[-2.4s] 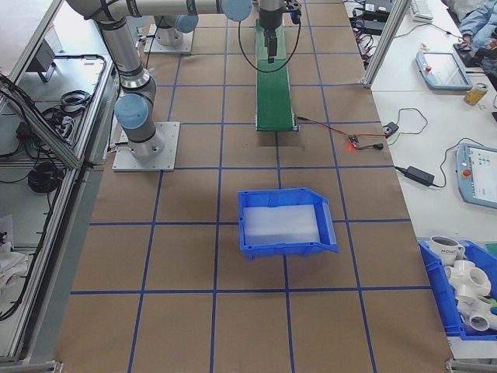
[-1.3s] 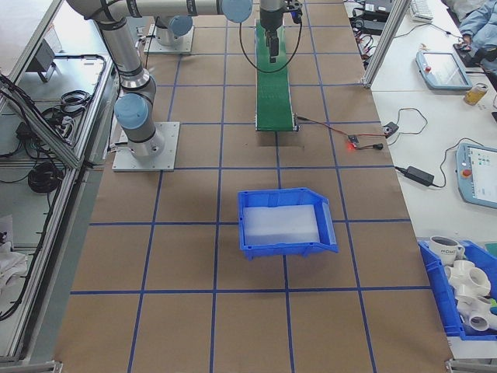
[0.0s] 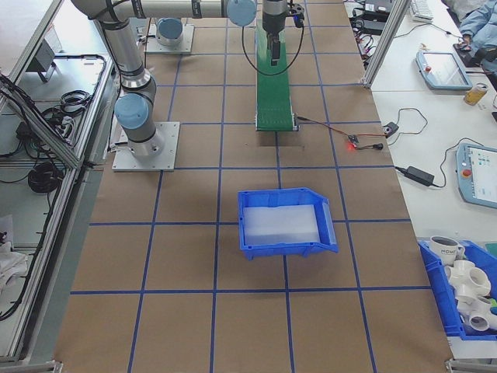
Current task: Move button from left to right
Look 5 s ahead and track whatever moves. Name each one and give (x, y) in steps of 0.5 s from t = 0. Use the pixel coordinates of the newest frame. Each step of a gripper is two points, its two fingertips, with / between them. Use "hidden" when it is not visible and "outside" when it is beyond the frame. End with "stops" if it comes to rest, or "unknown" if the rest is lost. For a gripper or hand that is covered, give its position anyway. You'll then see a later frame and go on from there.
robot gripper: (274, 65)/(274, 61) (275, 67)/(275, 62) (279, 71)/(279, 67) (281, 78)/(281, 74) (280, 87)/(280, 83) (279, 91)/(279, 86) (278, 91)/(278, 86) (278, 91)/(278, 86) (278, 91)/(278, 86) (277, 91)/(277, 86) (277, 96)/(277, 91)

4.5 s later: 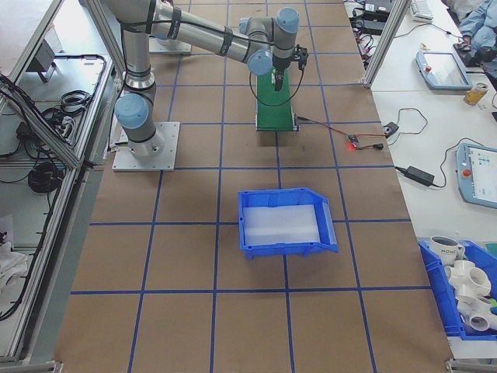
robot gripper: (277, 91)/(277, 86) (277, 96)/(277, 91) (277, 101)/(277, 97) (281, 108)/(281, 103) (284, 115)/(285, 110) (285, 140)/(287, 135) (285, 177)/(288, 173) (284, 214)/(289, 210) (282, 214)/(288, 210) (280, 194)/(286, 190) (277, 165)/(282, 160)

